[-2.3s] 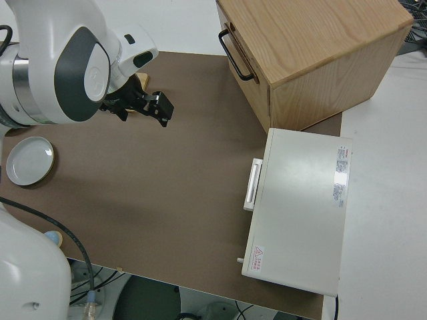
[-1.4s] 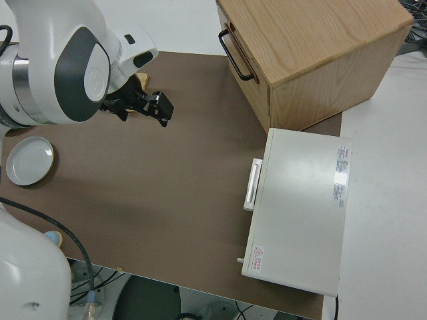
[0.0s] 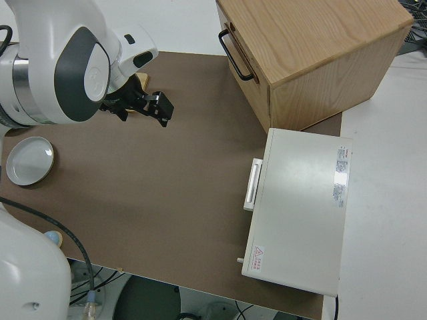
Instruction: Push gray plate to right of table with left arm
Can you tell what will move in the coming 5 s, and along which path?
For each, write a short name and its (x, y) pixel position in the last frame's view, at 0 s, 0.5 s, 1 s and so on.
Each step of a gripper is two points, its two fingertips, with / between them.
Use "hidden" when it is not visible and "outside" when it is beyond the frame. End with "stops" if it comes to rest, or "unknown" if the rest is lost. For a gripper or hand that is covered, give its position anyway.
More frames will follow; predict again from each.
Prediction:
gray plate: (30, 161) (30, 161) (30, 161) (30, 161) (31, 162) (32, 164) (45, 166) (59, 169) (74, 172) (87, 174) (98, 175)
left gripper: outside outside (14, 166)/(7, 169) (14, 166)/(9, 169) (14, 166)/(11, 168) (15, 166)/(13, 168) (27, 170)/(26, 172) (40, 173)/(39, 175) (54, 177)/(53, 179) (67, 180)/(66, 182) (78, 182)/(77, 184)

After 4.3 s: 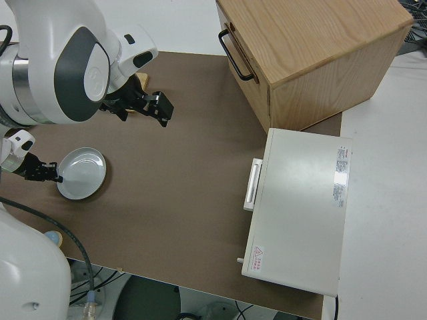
gray plate: (81, 173) (93, 175) (104, 176) (106, 176) (106, 176) (111, 176) (117, 175) (120, 175) (120, 175) (120, 175) (125, 176)
left gripper: (62, 179)/(61, 181) (73, 181)/(72, 183) (84, 183)/(83, 185) (86, 183)/(84, 185) (86, 183)/(85, 185) (91, 182)/(90, 184) (96, 182)/(95, 184) (99, 181)/(98, 183) (99, 181)/(98, 183) (99, 181)/(98, 183) (104, 183)/(103, 185)

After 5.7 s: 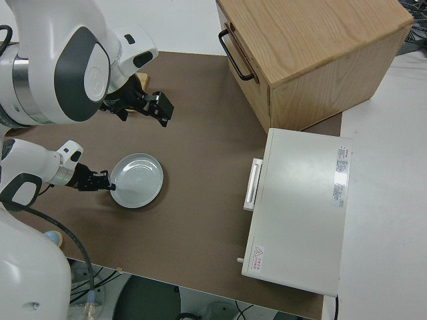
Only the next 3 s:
left gripper: (115, 187)/(114, 189) (115, 186)/(105, 191) (114, 186)/(95, 194) outside outside outside outside

